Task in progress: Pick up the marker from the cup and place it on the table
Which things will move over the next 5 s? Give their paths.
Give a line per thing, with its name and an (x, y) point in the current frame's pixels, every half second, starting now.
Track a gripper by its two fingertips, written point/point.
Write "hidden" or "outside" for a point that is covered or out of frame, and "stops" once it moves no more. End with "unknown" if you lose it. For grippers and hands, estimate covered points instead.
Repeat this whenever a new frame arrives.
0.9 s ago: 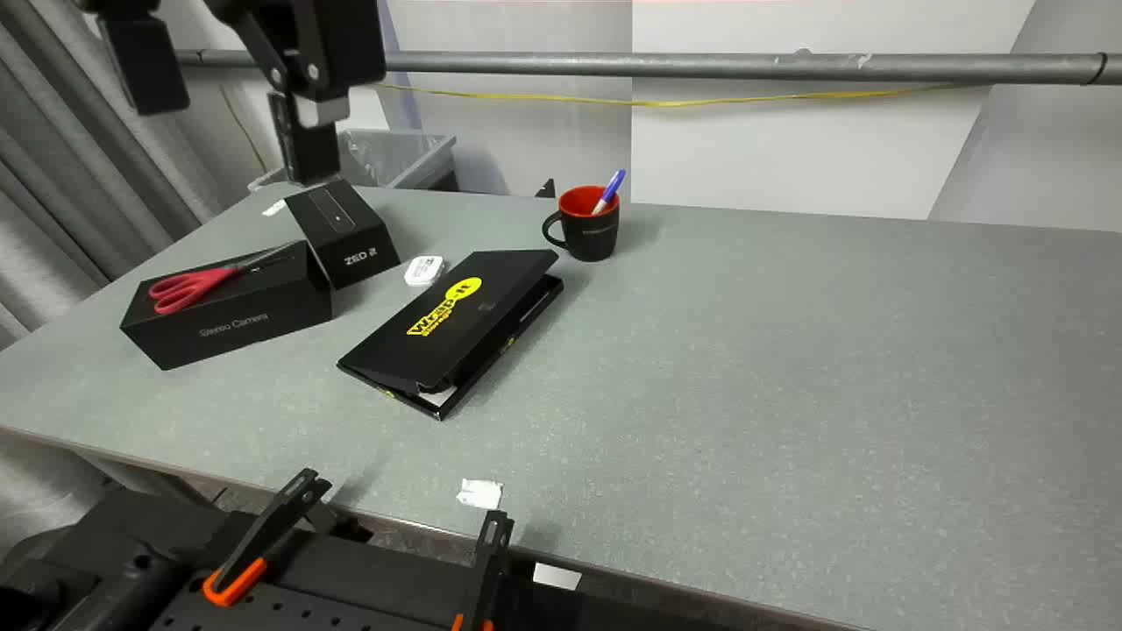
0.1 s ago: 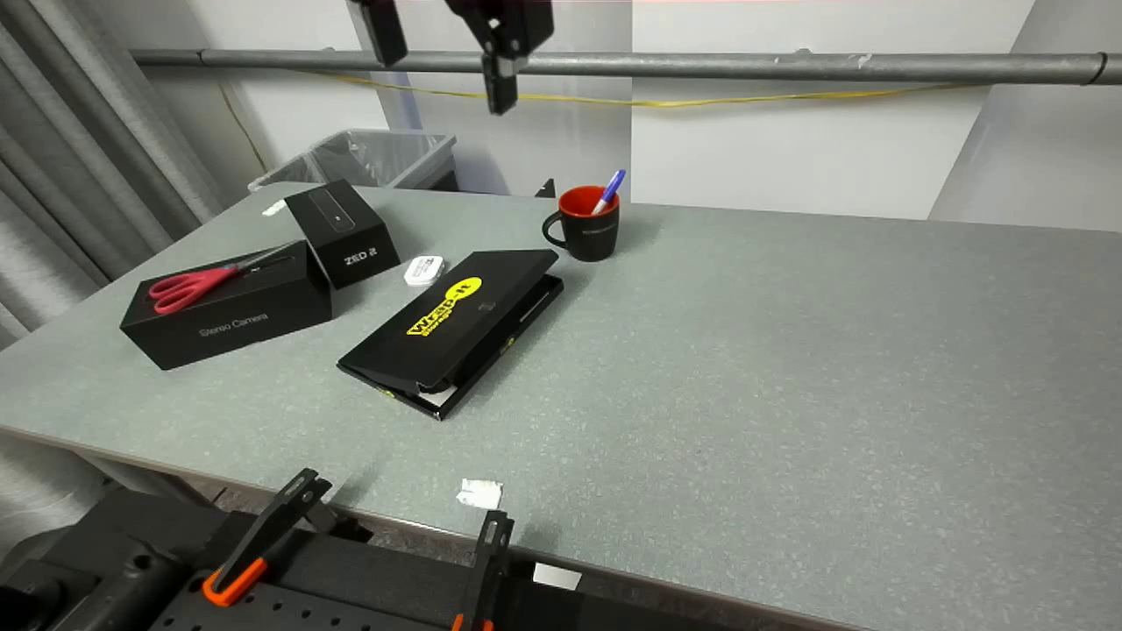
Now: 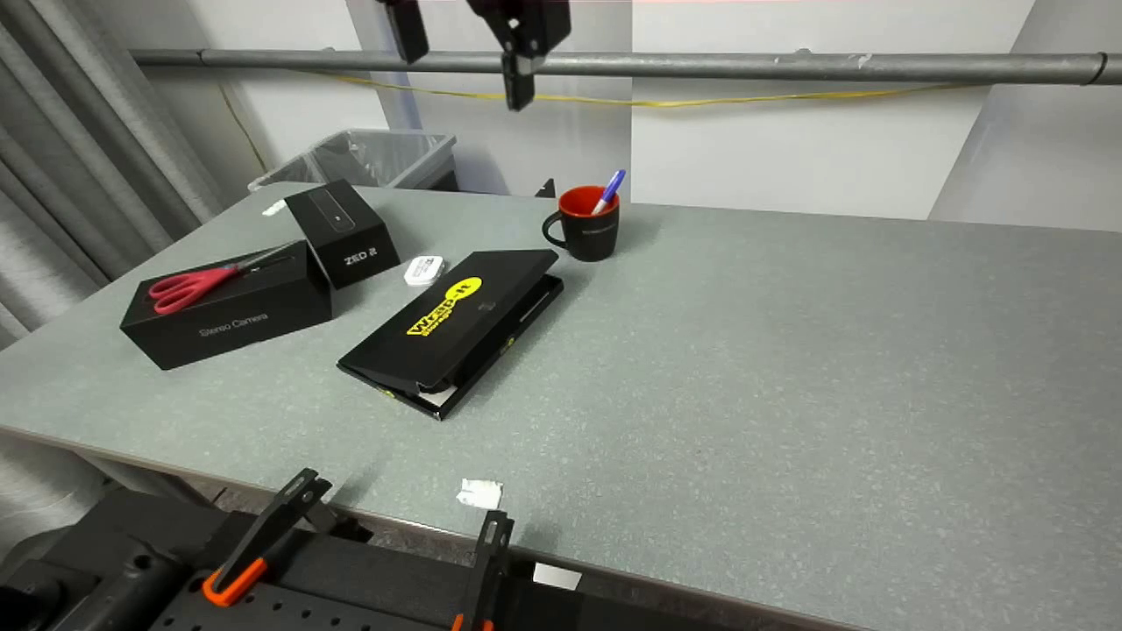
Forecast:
white marker with blue cap: (600, 205) (600, 205) (600, 205) (600, 205) (600, 205) (600, 205) (596, 205) (605, 195) (615, 184) (625, 177) (637, 225)
gripper: (520, 99)/(422, 59) (569, 92)/(486, 51) (581, 95)/(507, 57) (597, 166)/(550, 132) (620, 186)/(579, 156) (626, 187)/(588, 161) (619, 186)/(604, 176) (614, 178)/(610, 176) (607, 108)/(603, 105) (678, 151)/(672, 147) (696, 252)/(691, 248)

